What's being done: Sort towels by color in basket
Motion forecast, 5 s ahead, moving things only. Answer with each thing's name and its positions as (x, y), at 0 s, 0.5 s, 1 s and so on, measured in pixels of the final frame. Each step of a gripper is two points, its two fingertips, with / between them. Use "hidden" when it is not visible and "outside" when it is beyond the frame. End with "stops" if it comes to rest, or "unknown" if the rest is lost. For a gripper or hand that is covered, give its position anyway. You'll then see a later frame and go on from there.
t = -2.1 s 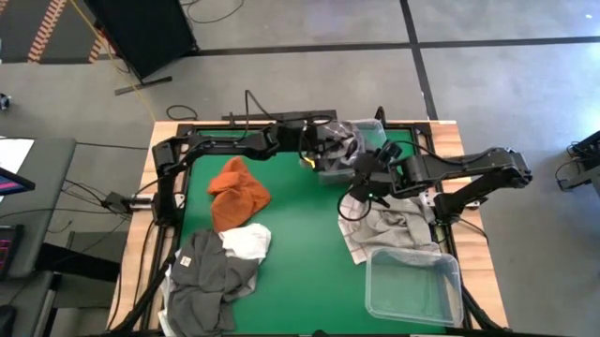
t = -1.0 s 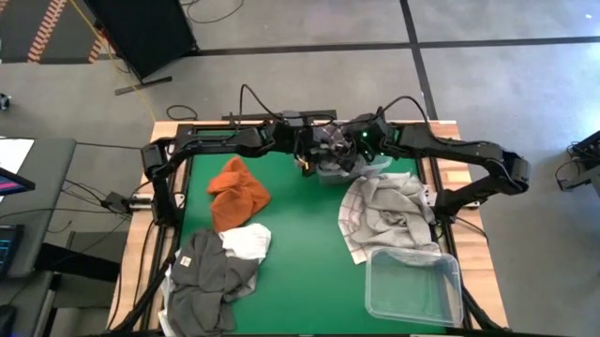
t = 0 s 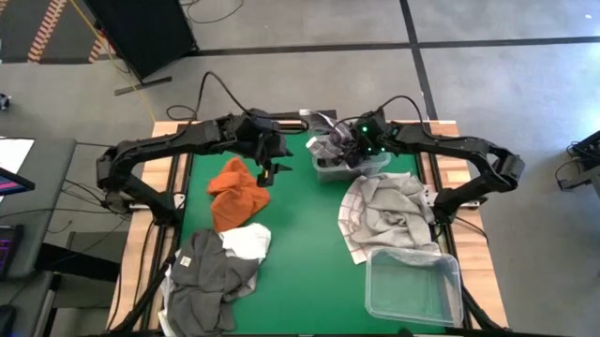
gray plaid towel: (334, 142) (336, 143) (336, 143) (339, 144) (344, 148) (345, 149) stops
robot's left gripper: (292, 156)/(291, 168) (290, 157)/(289, 168) (288, 161)/(287, 173) (284, 176)/(283, 188) (283, 180)/(281, 192) (283, 180)/(281, 192) (283, 180)/(281, 192) (283, 180)/(281, 192) (282, 181)/(280, 192) (268, 186)/(265, 197) (250, 198)/(247, 210)
robot's right gripper: (348, 152)/(357, 144) (350, 148)/(358, 140) (332, 141)/(339, 131) (326, 142)/(332, 134) (332, 147)/(339, 140) (334, 146)/(342, 141) (335, 159)/(345, 157) (335, 159)/(345, 157) (337, 148)/(347, 146) (340, 142)/(348, 138) (334, 162)/(338, 153)

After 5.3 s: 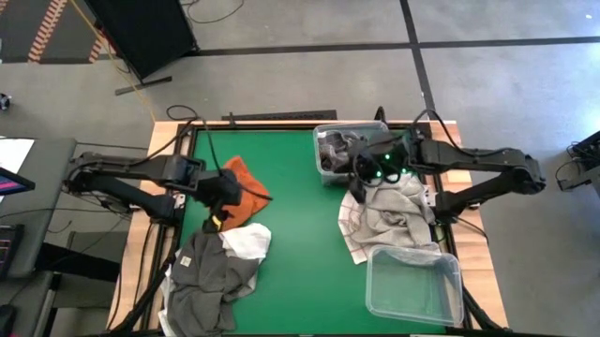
dark gray towel: (206, 281) (206, 281) (206, 281) (207, 281) (207, 282) (212, 281) (217, 280) (242, 259) (268, 223) (269, 243) (269, 256)
orange towel: (237, 194) (237, 194) (237, 194) (237, 194) (237, 194) (237, 194) (237, 194) (240, 186) (242, 179) stops
robot's left gripper: (236, 205)/(234, 216) (225, 231)/(223, 242) (218, 253)/(216, 265) (216, 266)/(213, 284) (219, 269)/(217, 280) (218, 277)/(218, 277) (231, 259)/(231, 259) (253, 212)/(253, 212) (271, 176)/(271, 176) (261, 235)/(261, 235) (254, 272)/(254, 272)
robot's right gripper: (330, 185)/(333, 173) (330, 207)/(330, 194) (330, 209)/(330, 195) (330, 209)/(329, 195) (330, 208)/(329, 194) (330, 211)/(329, 197) (329, 213)/(329, 199) (321, 222)/(318, 206) (312, 220)/(311, 205) (320, 225)/(319, 211) (317, 235)/(315, 220)

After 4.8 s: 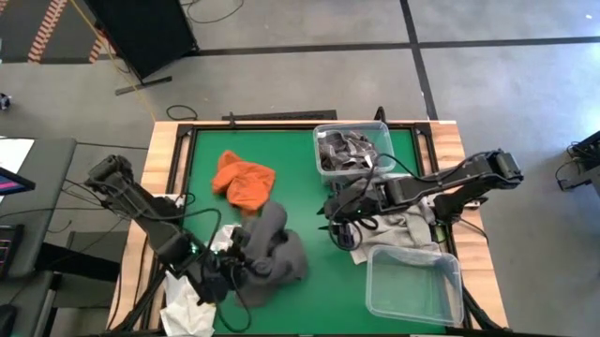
dark gray towel: (270, 255) (268, 258) (268, 261) (268, 263) (266, 257) (270, 250) (279, 245) (279, 233) (276, 228) (277, 221) (284, 209)
small white towel: (242, 243) (242, 243) (242, 243) (242, 242) (242, 239) (245, 235) (253, 230) (254, 224) stops
large white towel: (196, 288) (196, 288) (196, 288) (196, 288) (196, 288) (198, 288) (204, 288) (206, 286) stops
robot's left gripper: (256, 264)/(256, 265) (250, 276)/(249, 277) (252, 278)/(247, 287) (254, 278)/(243, 298) (251, 265)/(241, 283) (255, 259)/(250, 270) (261, 261)/(260, 262) (268, 248)/(268, 249) (271, 245)/(271, 246) (272, 245)/(271, 246) (271, 240)/(268, 248)
robot's right gripper: (318, 229)/(317, 215) (317, 249)/(312, 234) (308, 250)/(304, 234) (307, 250)/(303, 234) (304, 245)/(301, 230) (304, 244)/(301, 229) (304, 248)/(301, 233) (296, 259)/(290, 242) (282, 253)/(276, 231) (280, 243)/(277, 229) (282, 238)/(281, 234)

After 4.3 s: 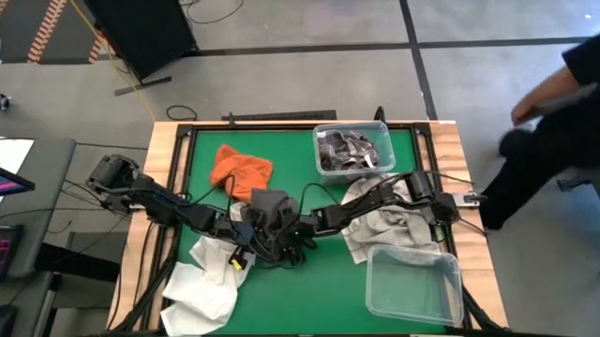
dark gray towel: (275, 226) (281, 214) (288, 203) (294, 191) (331, 162) (350, 148) stops
robot's left gripper: (271, 245)/(271, 246) (271, 244)/(270, 247) (260, 232)/(256, 247) (249, 224)/(246, 240) stops
robot's right gripper: (280, 249)/(275, 228) (280, 237)/(279, 233) (287, 236)/(286, 232) (303, 200)/(304, 195) (339, 166)/(341, 161) (354, 140)/(357, 137) (347, 144)/(349, 141) (344, 157)/(347, 155) (340, 160)/(346, 153) (341, 155)/(348, 146) (350, 150)/(356, 142)

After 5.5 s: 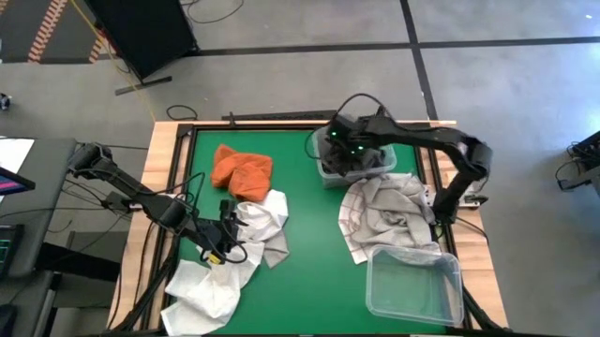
orange towel: (242, 173) (242, 173) (242, 173) (242, 173) (242, 173) (243, 173) (247, 173) (252, 172) (254, 172) (267, 173) (295, 158)
robot's left gripper: (249, 226)/(246, 241) (247, 225)/(245, 240) (248, 219)/(246, 234) (239, 190)/(242, 204) (238, 172)/(242, 186) (239, 170)/(244, 186) (245, 183)/(247, 198) (248, 186)/(248, 192) (250, 187)/(250, 188) (265, 175)/(265, 176) (283, 155)/(283, 156)
robot's right gripper: (344, 156)/(345, 155) (338, 165)/(339, 163) (340, 156)/(341, 154) (346, 160)/(348, 157) (344, 179)/(347, 166) (341, 184)/(344, 170) (340, 189)/(343, 174) (338, 194)/(341, 180) (343, 196)/(346, 182) (358, 194)/(364, 182) (359, 205)/(366, 193)

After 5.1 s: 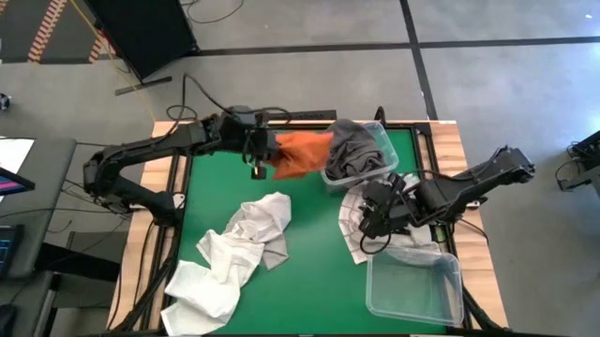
orange towel: (300, 154) (320, 137) (335, 139) (337, 144) stops
robot's left gripper: (287, 149)/(287, 150) (306, 132)/(306, 133) (323, 133)/(323, 134) (327, 146)/(327, 148) (326, 144)/(325, 154) (326, 147)/(326, 158) (320, 147)/(319, 159) (287, 153)/(286, 166) (277, 167)/(276, 179) (272, 179)/(270, 191) (270, 192)/(268, 205)
robot's right gripper: (358, 208)/(366, 197) (350, 213)/(358, 203) (346, 218)/(353, 208) (348, 224)/(355, 214) (342, 194)/(351, 183) (334, 158)/(342, 148) (343, 154)/(351, 145) (347, 154)/(356, 148) (342, 153)/(351, 146) (330, 139)/(339, 131) (314, 145)/(321, 135)

